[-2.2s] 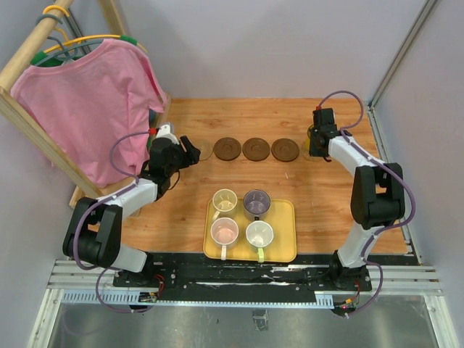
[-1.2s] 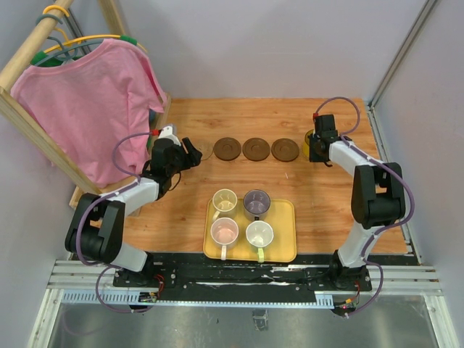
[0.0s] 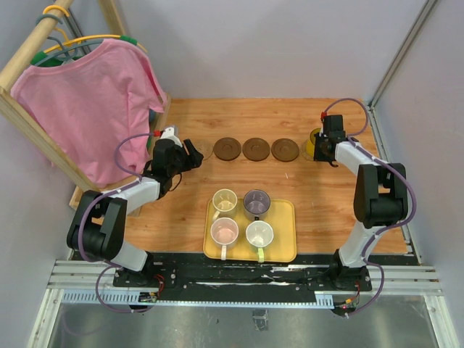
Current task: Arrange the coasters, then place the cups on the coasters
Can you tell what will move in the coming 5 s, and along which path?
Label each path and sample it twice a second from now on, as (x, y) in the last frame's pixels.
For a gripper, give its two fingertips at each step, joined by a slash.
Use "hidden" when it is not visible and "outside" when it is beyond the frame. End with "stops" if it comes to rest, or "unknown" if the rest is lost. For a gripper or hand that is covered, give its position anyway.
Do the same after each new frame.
purple mug: (257, 204) (257, 204) (257, 204) (257, 204) (257, 204) (257, 204) (257, 204) (260, 206) (271, 206) (277, 208) (278, 208)
robot's left gripper: (189, 158)/(202, 155) (190, 159)/(202, 156) (190, 158)/(203, 155) (191, 158)/(203, 155) (190, 155)/(204, 153) (199, 165)/(213, 164) (203, 167)/(217, 167) stops
robot's right gripper: (317, 158)/(320, 158) (316, 158)/(319, 158) (314, 156)/(321, 156) (312, 155)/(330, 157) (284, 178)/(306, 175) (272, 201)/(291, 198) (265, 205)/(276, 202) (270, 199)/(271, 199) (282, 197)/(283, 197) (282, 195)/(297, 190) (286, 212)/(302, 205)

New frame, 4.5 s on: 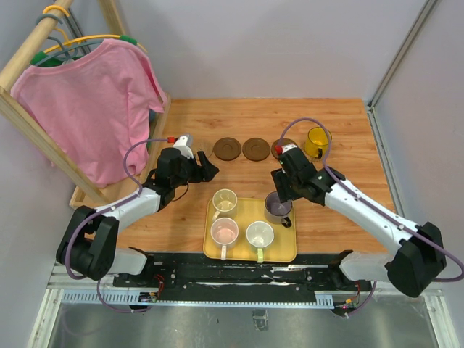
purple mug: (278, 208) (278, 208) (278, 208) (278, 208) (277, 207) (277, 203) (278, 194) hidden hidden (289, 138) (287, 141)
robot's right gripper: (282, 195)/(298, 189) (285, 214)/(301, 207) (281, 227)/(295, 222) (277, 223)/(289, 219) (281, 224)/(287, 223) (283, 225)/(286, 224) (284, 205)/(288, 204) (287, 166)/(290, 165) (287, 152)/(290, 152) (287, 153)/(290, 153) (286, 157)/(289, 157)

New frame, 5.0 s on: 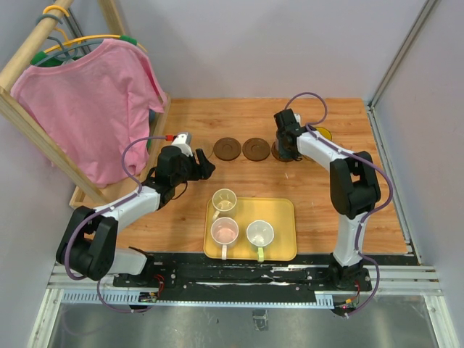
robot's left gripper: (201, 166)/(214, 166) (201, 167)/(214, 166) (201, 167)/(214, 166) (201, 167)/(214, 167) (201, 167)/(214, 167) (201, 167)/(215, 167) (201, 167)/(215, 167) (202, 167)/(215, 167) (202, 167)/(216, 167) (200, 174)/(214, 175) (206, 178)/(220, 180)
robot's right gripper: (285, 157)/(289, 158) (285, 157)/(288, 157) (285, 159)/(288, 159) (286, 158)/(289, 159) (286, 159)/(289, 159) (287, 160)/(290, 161) (283, 163)/(292, 163) (277, 165)/(295, 165) (262, 195)/(289, 190) (260, 227)/(285, 217) (255, 246)/(280, 232)

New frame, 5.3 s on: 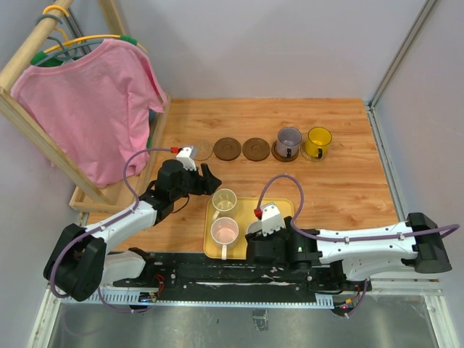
white mug with green handle: (260, 238) (259, 238) (259, 238) (260, 237) hidden hidden hidden hidden hidden (256, 138) (256, 139)
robot's left gripper: (207, 180)/(221, 181) (206, 186)/(220, 187) (205, 188)/(219, 189) (204, 188)/(218, 189) (201, 184)/(216, 185) (199, 177)/(214, 178) (196, 170)/(211, 169) stops
robot's right gripper: (258, 251)/(284, 239) (267, 252)/(286, 245) (266, 255)/(272, 251) (268, 251)/(271, 249) (271, 206)/(275, 206) (255, 161)/(259, 160) (256, 144)/(260, 144) (254, 146)/(257, 145) (256, 149)/(259, 149) stops

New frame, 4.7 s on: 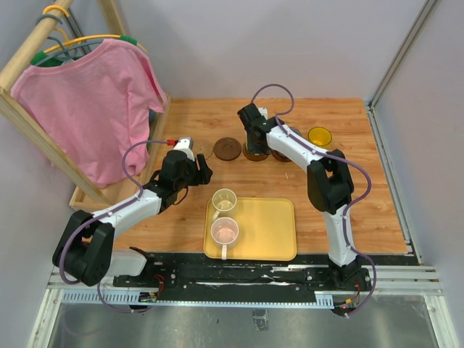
cream mug: (225, 204) (225, 204) (225, 204) (225, 204) (225, 204) (225, 204) (225, 204) (225, 204) (225, 204) (225, 201) (226, 188)
robot's left gripper: (197, 172)/(211, 171) (197, 172)/(211, 171) (198, 172)/(212, 172) (198, 172)/(212, 172) (199, 172)/(213, 172) (196, 166)/(214, 167) (202, 186)/(222, 190) (208, 201)/(228, 207) (207, 207)/(228, 213) (213, 212)/(225, 215) (219, 215)/(222, 216)
robot's right gripper: (256, 153)/(259, 153) (255, 152)/(258, 152) (256, 154)/(259, 154) (253, 159)/(265, 159) (254, 160)/(267, 160) (254, 154)/(279, 154) (270, 156)/(296, 156) (272, 154)/(298, 155) (271, 154)/(297, 155) (268, 156)/(294, 157) (267, 159)/(293, 160)

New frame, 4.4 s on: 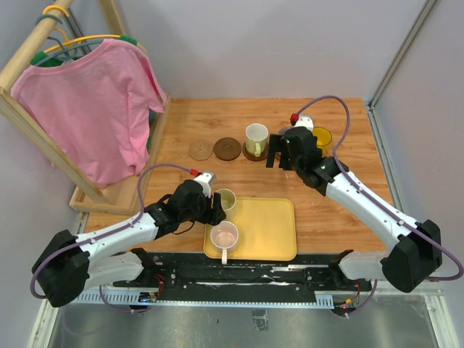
cream mug: (225, 204) (226, 191) (226, 178) (227, 163) (224, 142) stops
robot's left gripper: (213, 211)/(225, 215) (219, 215)/(222, 216) (218, 206)/(221, 207) (223, 173)/(226, 173) (219, 147)/(222, 147) (223, 150)/(227, 150) (224, 150)/(227, 150) (224, 149)/(227, 149) (219, 147)/(232, 147) (211, 147)/(230, 145) (204, 178)/(227, 182)
robot's right gripper: (269, 156)/(295, 157) (267, 159)/(293, 160) (268, 163)/(294, 164) (278, 171)/(304, 172) (285, 174)/(312, 176) (285, 176)/(312, 177) (285, 176)/(311, 177) (282, 178)/(309, 178) (281, 179)/(307, 179) (281, 178)/(307, 179) (282, 182)/(308, 184)

